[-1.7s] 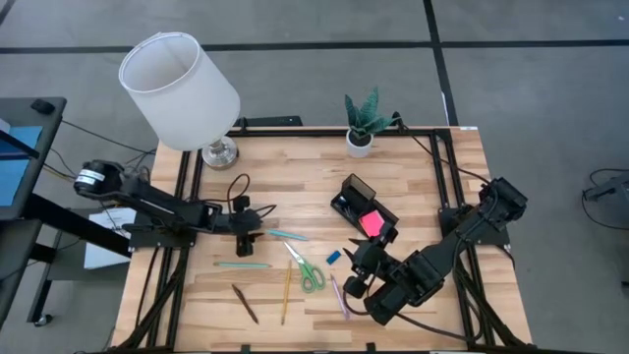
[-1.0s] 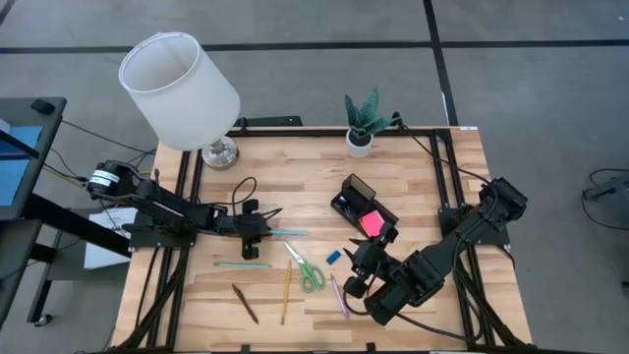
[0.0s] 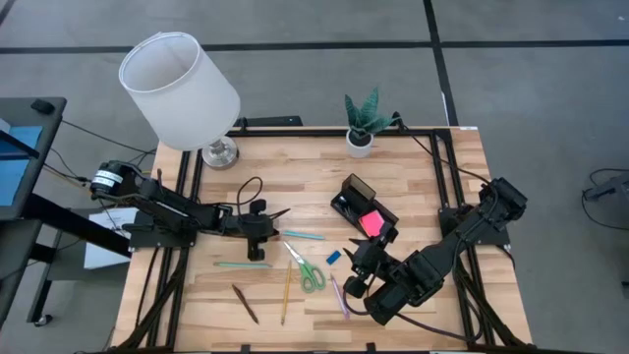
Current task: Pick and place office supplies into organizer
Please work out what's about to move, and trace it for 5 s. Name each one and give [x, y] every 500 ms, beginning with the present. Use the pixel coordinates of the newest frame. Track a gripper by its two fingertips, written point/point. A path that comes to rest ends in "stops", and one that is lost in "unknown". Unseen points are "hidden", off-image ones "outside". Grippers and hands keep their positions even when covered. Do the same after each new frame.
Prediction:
light blue pen: [304, 235] [304, 235] [305, 235] [306, 235] [308, 234] [314, 233] [327, 221] [336, 199] [343, 184] [344, 182] [347, 186]
robot's left gripper: [279, 232]/[279, 233] [279, 228]/[279, 236] [282, 230]/[282, 237] [284, 232]/[284, 237] [284, 234]/[284, 237] [289, 234]/[289, 234] [315, 222]/[315, 222] [326, 194]/[326, 194] [328, 182]/[328, 182] [330, 175]/[330, 175] [338, 173]/[338, 173]
robot's right gripper: [344, 248]/[349, 240] [344, 248]/[349, 240] [344, 248]/[349, 240] [345, 248]/[349, 240] [345, 248]/[349, 240] [345, 248]/[349, 240] [344, 248]/[349, 240] [346, 251]/[351, 243] [352, 258]/[356, 250] [353, 255]/[357, 247] [352, 252]/[356, 244]

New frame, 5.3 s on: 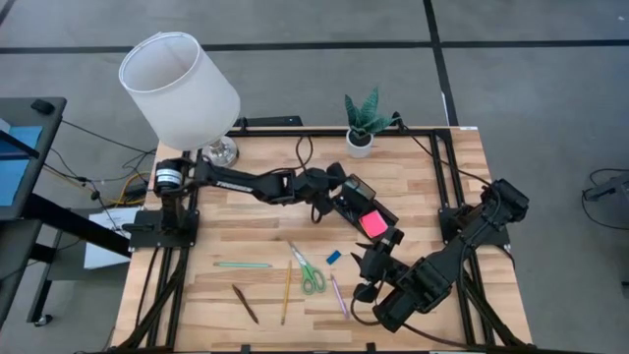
robot's left gripper: [341, 178]/[341, 178] [345, 179]/[344, 180] [341, 167]/[337, 171] [282, 136]/[283, 142] [254, 194]/[256, 202] [251, 221]/[252, 229] [246, 246]/[246, 254] [224, 258]/[223, 266] [215, 256]/[215, 264] stops
robot's right gripper: [352, 252]/[356, 244] [350, 252]/[354, 244] [348, 249]/[352, 241] [360, 261]/[364, 253] [347, 282]/[351, 275] [341, 289]/[344, 282] [335, 277]/[339, 271] [335, 276]/[338, 269] [333, 272]/[336, 265] stops

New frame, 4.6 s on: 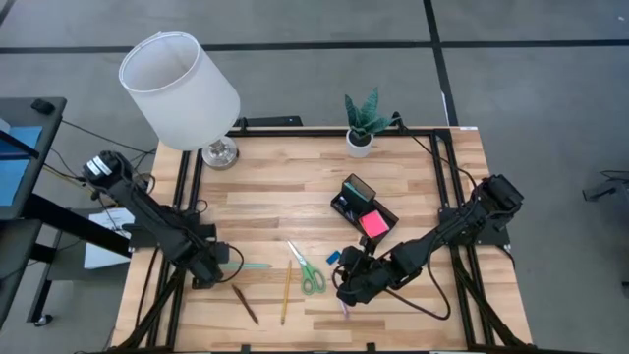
teal pencil: [243, 265] [249, 266] [255, 268] [260, 268] [261, 267] [261, 266] [262, 266] [262, 265] [276, 261] hidden hidden
robot's left gripper: [213, 257]/[213, 265] [211, 258]/[211, 264] [216, 263]/[216, 263] [235, 265]/[235, 265] [236, 265]/[236, 265] [237, 265]/[237, 265] [237, 265]/[237, 265] [239, 262]/[239, 265] [246, 259]/[246, 268] [242, 250]/[243, 257] [244, 247]/[246, 254]
robot's right gripper: [335, 270]/[338, 263] [335, 271]/[338, 263] [335, 270]/[337, 263] [313, 271]/[315, 263] [284, 272]/[285, 262] [276, 272]/[277, 257] [275, 272]/[276, 264] [275, 268]/[275, 266] [290, 257]/[291, 256] [352, 213]/[352, 212] [370, 191]/[371, 190]

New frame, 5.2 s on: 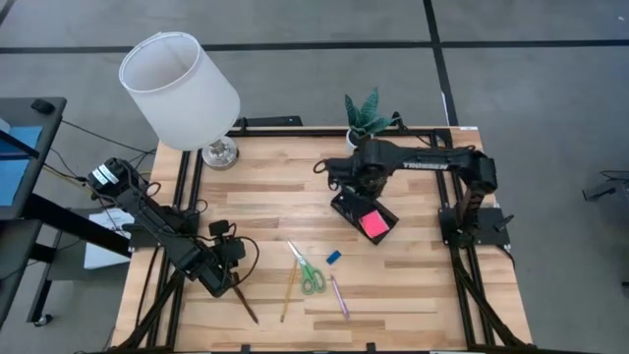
robot's left gripper: [242, 244]/[243, 251] [240, 243]/[241, 249] [241, 243]/[242, 250] [241, 243]/[242, 250] [241, 243]/[242, 250] [241, 243]/[242, 250] [242, 245]/[243, 251] [253, 255]/[254, 261] [278, 260]/[278, 267] [282, 247]/[283, 254] [281, 239]/[282, 246]
robot's right gripper: [370, 192]/[371, 191] [371, 203]/[372, 202] [377, 207]/[378, 206] [388, 200]/[389, 199] [387, 195]/[388, 193] [385, 198]/[388, 192] [369, 196]/[373, 188] [371, 216]/[375, 208] [354, 269]/[359, 261] [359, 259]/[363, 252] [321, 274]/[325, 267]

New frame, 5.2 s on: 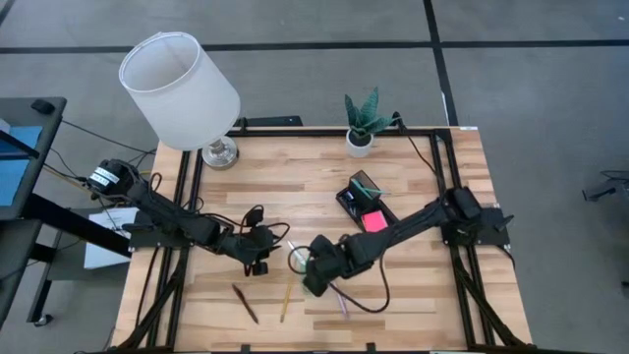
green-handled scissors: [308, 270] [308, 270] [308, 270] [306, 270] [305, 270] [304, 268] [302, 266] [299, 267] stops
robot's left gripper: [280, 238]/[281, 245] [276, 238]/[277, 244] [275, 237]/[276, 244] [275, 237]/[276, 244] [275, 235]/[277, 242] [287, 252]/[286, 260] [285, 251]/[282, 261] [292, 248]/[290, 260] [301, 251]/[299, 263] [300, 261]/[297, 273] [296, 274]/[291, 285]
robot's right gripper: [319, 270]/[324, 264] [322, 283]/[327, 278] [320, 278]/[325, 272] [324, 277]/[329, 272] [323, 264]/[324, 263] [317, 259]/[317, 259] [320, 260]/[320, 259] [314, 257]/[314, 257] [304, 255]/[304, 255] [307, 256]/[307, 256] [305, 269]/[306, 266]

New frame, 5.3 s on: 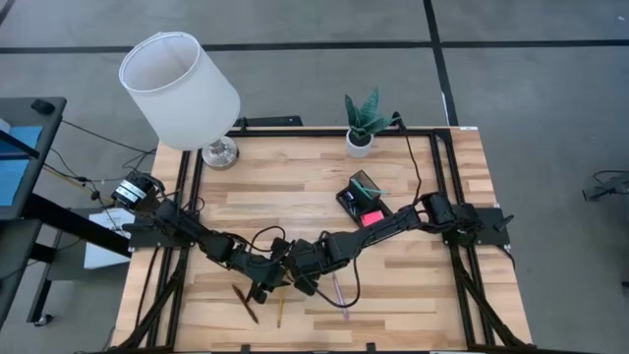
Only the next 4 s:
green-handled scissors: [296, 270] [295, 270] [295, 270] [292, 271] [285, 275] [279, 270] [273, 265] stops
robot's left gripper: [296, 273]/[291, 284] [294, 272]/[290, 283] [292, 271]/[288, 283] [296, 270]/[293, 282] [293, 276]/[290, 288] [291, 279]/[288, 291] [290, 276]/[288, 286] [290, 272]/[290, 273] [289, 268]/[290, 269]
robot's right gripper: [308, 266]/[310, 261] [309, 269]/[312, 264] [313, 264]/[313, 263] [305, 269]/[306, 268] [302, 270]/[302, 269] [294, 267]/[294, 266] [286, 262]/[287, 262] [283, 267]/[285, 263] [302, 253]/[305, 246]

